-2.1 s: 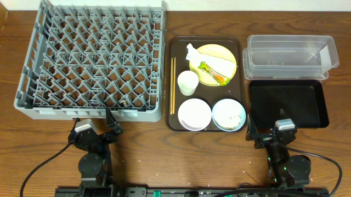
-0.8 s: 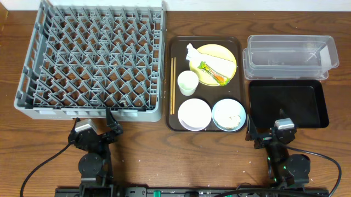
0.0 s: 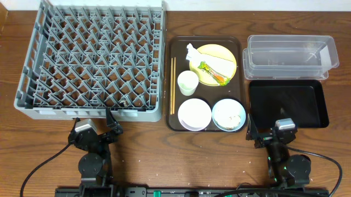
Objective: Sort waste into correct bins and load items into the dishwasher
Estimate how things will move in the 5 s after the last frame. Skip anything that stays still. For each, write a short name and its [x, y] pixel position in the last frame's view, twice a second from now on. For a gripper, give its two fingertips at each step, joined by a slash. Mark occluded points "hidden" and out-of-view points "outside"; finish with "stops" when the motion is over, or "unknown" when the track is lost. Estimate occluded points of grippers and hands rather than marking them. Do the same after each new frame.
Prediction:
robot's left gripper: [80, 119]/[107, 109] [77, 118]/[105, 108] [73, 116]/[101, 105] [63, 116]/[94, 104] [64, 113]/[96, 101] [67, 110]/[100, 100] [70, 112]/[102, 102] [76, 109]/[108, 100] [74, 104]/[106, 95] stops
robot's right gripper: [250, 114]/[280, 109] [253, 110]/[284, 106] [255, 109]/[288, 104] [256, 104]/[290, 97] [245, 89]/[276, 77] [237, 72]/[264, 60] [230, 71]/[255, 58] [220, 68]/[245, 53] [215, 56]/[236, 41] [212, 62]/[229, 47] [208, 71]/[220, 59]

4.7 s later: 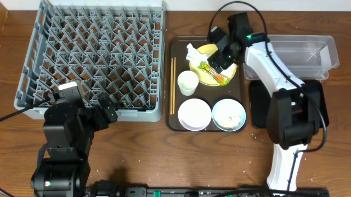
green and orange snack wrapper: [214, 73] [216, 70] [216, 65] [237, 48] [266, 45] [277, 53] [275, 58] [275, 59] hidden hidden hidden
white paper napkin: [211, 62] [209, 61] [210, 54] [239, 36] [273, 41] [288, 60] [288, 66] stops
robot's left gripper: [74, 105]/[106, 95] [76, 104]/[107, 94] [77, 103]/[108, 94] [77, 103]/[108, 94] [77, 104]/[108, 94] [78, 104]/[109, 94] [79, 104]/[110, 94] [80, 105]/[111, 96] [85, 106]/[114, 96] [84, 100]/[110, 89] [97, 88]/[125, 81]
robot's right gripper: [210, 65]/[226, 51] [209, 72]/[218, 63] [213, 62]/[213, 62] [237, 32]/[237, 32] [281, 41]/[281, 41] [297, 41]/[298, 44] [280, 25]/[300, 43] [249, 41]/[276, 45] [224, 50]/[251, 48] stops

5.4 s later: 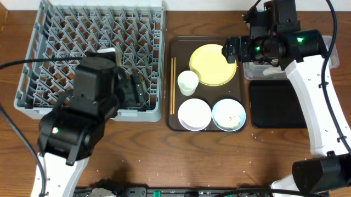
robot's left gripper: [113, 83]/[141, 79] [118, 73]/[146, 68] [125, 75]/[153, 71] [144, 79]/[170, 76] [162, 85]/[185, 82] [178, 93]/[201, 92] [190, 96]/[211, 95] [201, 98]/[222, 103] [213, 99]/[232, 107] [204, 101]/[221, 107] [137, 73]/[156, 67]
robot's right gripper: [223, 51]/[251, 49] [223, 51]/[251, 49] [223, 51]/[251, 49] [223, 51]/[250, 50] [223, 53]/[251, 51] [227, 57]/[253, 56] [251, 49]/[279, 54] [253, 54]/[281, 59] [253, 56]/[282, 61] [252, 57]/[278, 62] [223, 90]/[235, 94]

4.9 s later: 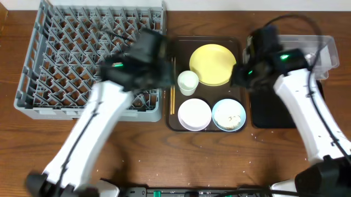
light blue bowl: [229, 115] [229, 115] [229, 115] [230, 115] [232, 113] [234, 112] [235, 110] [249, 100] [268, 92] [265, 90] [271, 90]
leftover rice: [228, 117] [228, 117] [228, 117] [229, 117] [231, 115] [233, 113] [234, 111] [248, 102] [268, 95] [267, 97] [271, 106]
pinkish white bowl: [195, 114] [195, 112] [195, 110] [196, 108] [200, 104] [203, 101] [203, 104] [201, 107] stops
robot's left gripper: [151, 78]/[171, 74] [125, 74]/[145, 66] stops
robot's right gripper: [229, 83]/[244, 87] [211, 104]/[218, 107] [210, 107]/[216, 109] [209, 99]/[218, 102] [213, 102]/[220, 104] [218, 107]/[218, 107] [219, 108]/[219, 108] [234, 95]/[234, 95] [267, 81]/[267, 81] [265, 84]/[265, 84] [275, 85]/[275, 85]

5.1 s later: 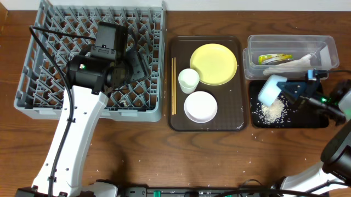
light blue bowl: [272, 90] [278, 88] [278, 89] [275, 93] [269, 97] [239, 101] [234, 108] stops
robot's right gripper: [279, 84]/[279, 84] [287, 81]/[287, 81] [287, 82]/[287, 82] [288, 85]/[288, 85] [267, 90]/[267, 90] [226, 97]/[226, 97] [221, 107]/[221, 107] [215, 104]/[223, 105] [203, 71]/[215, 72] [196, 77]/[204, 78] [199, 80]/[199, 80]

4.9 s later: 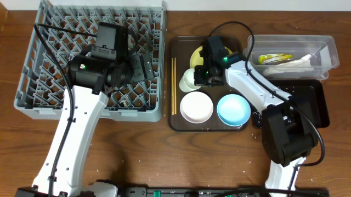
white cup: [191, 80] [201, 60] [197, 57] [188, 59] [181, 61] [178, 60] [179, 59] [179, 57] [179, 56] [171, 61] [149, 77]
robot's left gripper: [120, 75]/[149, 68] [142, 73]/[168, 65] [172, 70]/[185, 60] [182, 68]/[188, 57] [183, 67]/[187, 57] [183, 67]/[187, 58] [182, 65]/[185, 57] [182, 62]/[185, 54] [181, 61]/[184, 54] [169, 59]/[177, 51] [122, 78]/[140, 71]
robot's right gripper: [199, 80]/[199, 80] [211, 58]/[211, 58] [201, 56]/[201, 56] [198, 53]/[198, 53] [182, 58]/[182, 58] [182, 58]/[182, 58] [184, 58]/[184, 58] [186, 57]/[186, 57] [186, 58]/[187, 58] [209, 51]/[217, 54] [215, 65]/[230, 68]

